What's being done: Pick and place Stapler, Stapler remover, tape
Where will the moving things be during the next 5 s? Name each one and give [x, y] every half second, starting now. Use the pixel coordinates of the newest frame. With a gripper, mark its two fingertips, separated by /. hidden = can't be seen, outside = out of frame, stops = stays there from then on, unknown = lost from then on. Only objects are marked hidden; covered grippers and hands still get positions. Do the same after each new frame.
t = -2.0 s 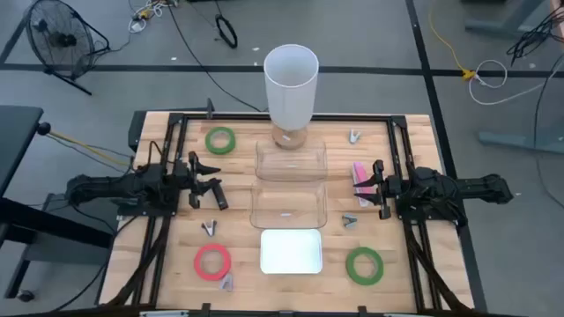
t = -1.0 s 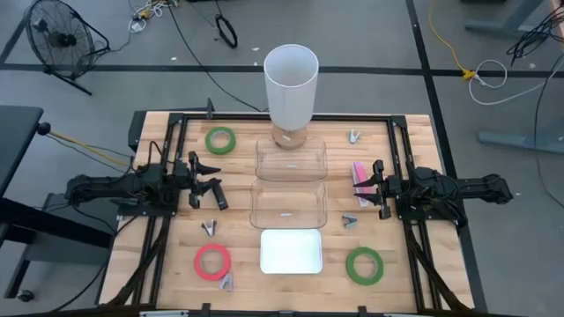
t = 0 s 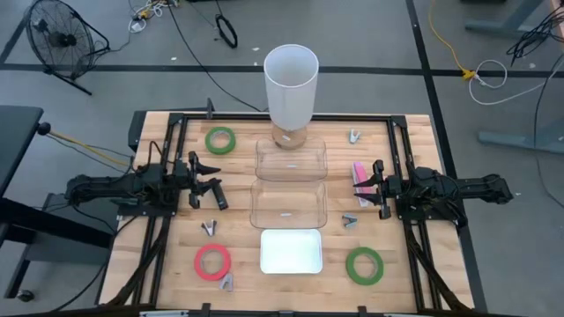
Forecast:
pink stapler: [362, 183] [362, 183] [362, 183] [362, 183] [362, 183] [362, 183] [362, 183] [362, 183] [362, 183] [362, 183] [348, 168]
robot's left gripper: [221, 170]/[221, 180] [221, 169]/[222, 179] [222, 177]/[221, 187] [221, 172]/[222, 182] [221, 173]/[221, 182] [219, 180]/[216, 187] [218, 183]/[214, 192] [217, 193]/[212, 202] stops
robot's right gripper: [354, 194]/[353, 187] [354, 194]/[353, 186] [364, 179]/[363, 171] [372, 175]/[371, 167] [358, 174]/[358, 168] [376, 186]/[381, 179] [364, 187]/[373, 178] [354, 180]/[366, 174] [358, 183]/[371, 178] [357, 188]/[365, 185] [355, 181]/[360, 179]

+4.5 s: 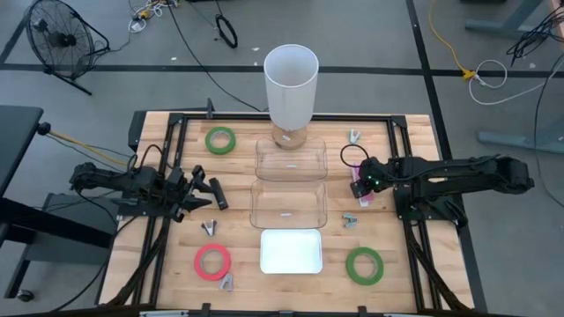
pink stapler: [362, 183] [348, 168] [334, 153] [312, 147] [296, 157] [291, 166] [288, 170] stops
robot's right gripper: [357, 188]/[365, 185] [355, 181]/[360, 179] [346, 152]/[351, 148] [308, 152]/[311, 147] [296, 162]/[299, 157] [291, 171]/[293, 166] [289, 177]/[291, 171] [289, 174]/[294, 163] [292, 168]/[297, 157] [328, 149]/[334, 140] [348, 130]/[357, 125]

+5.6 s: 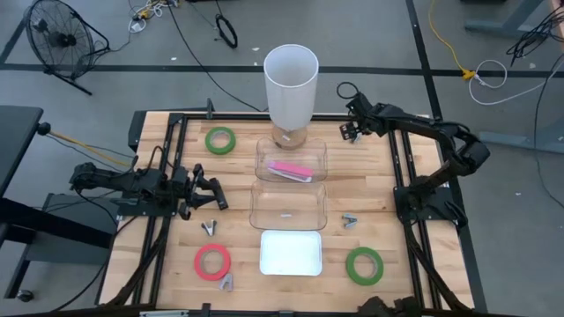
light teal staple remover: [354, 137] [354, 137] [354, 137] hidden hidden hidden [326, 138] [326, 138] hidden hidden hidden
robot's right gripper: [351, 130]/[366, 126] [346, 133]/[361, 132] [347, 135]/[363, 135] [345, 137]/[361, 137] [350, 137]/[356, 137] [352, 139]/[353, 139] [343, 134]/[345, 134] [328, 131]/[338, 129] [325, 137]/[336, 134] [329, 140]/[335, 138] [334, 137]/[334, 137]

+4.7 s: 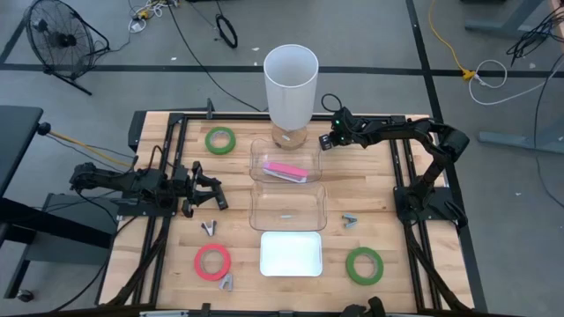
light teal staple remover: hidden hidden hidden hidden [334, 133] [335, 133] [336, 134] [336, 134] hidden [336, 170] [302, 232]
robot's right gripper: [331, 137]/[332, 137] [338, 136]/[338, 136] [342, 129]/[342, 129] [337, 138]/[342, 136] [334, 138]/[346, 133] [330, 137]/[341, 132] [331, 141]/[339, 137] [336, 141]/[337, 141] [344, 136]/[345, 136] [333, 179]/[333, 178] [301, 240]/[302, 239]

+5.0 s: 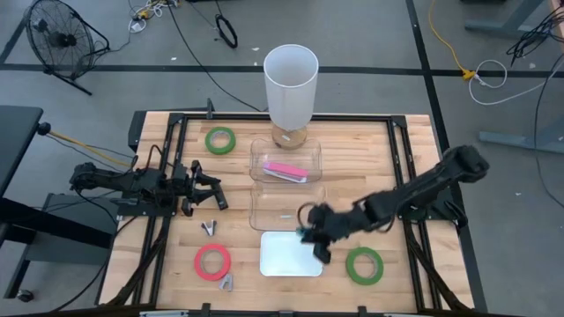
light teal staple remover: [302, 232] [295, 254] [287, 257] [279, 259] [271, 261] stops
robot's left gripper: [220, 181]/[219, 191] [220, 181]/[218, 190] [220, 181]/[218, 190] [220, 181]/[218, 190] [216, 161]/[218, 169] [200, 143]/[207, 149] [217, 143]/[222, 150] [222, 140]/[227, 147] [223, 142]/[227, 149] [222, 141]/[229, 150] [225, 152]/[228, 155]
robot's right gripper: [301, 240]/[302, 239] [296, 261]/[296, 260] [293, 267]/[294, 253] [293, 260]/[294, 246] stops

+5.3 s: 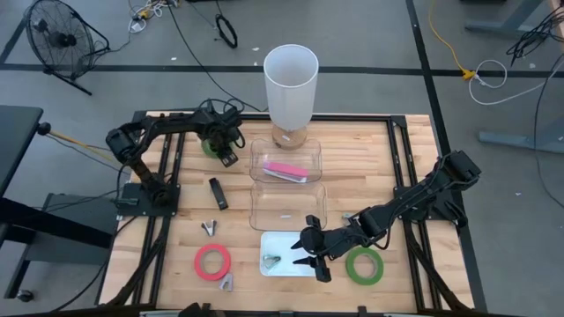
green tape roll: [216, 144] [225, 166] hidden hidden hidden [279, 207] stops
robot's left gripper: [224, 152]/[227, 155] [226, 169]/[227, 172] [252, 210]/[252, 215] [280, 218]/[279, 223] [282, 212]/[282, 216] [281, 208]/[281, 221] [257, 192]/[257, 205] [222, 184]/[221, 194] [197, 208]/[201, 217] [203, 217]/[209, 225] [204, 215]/[210, 223]

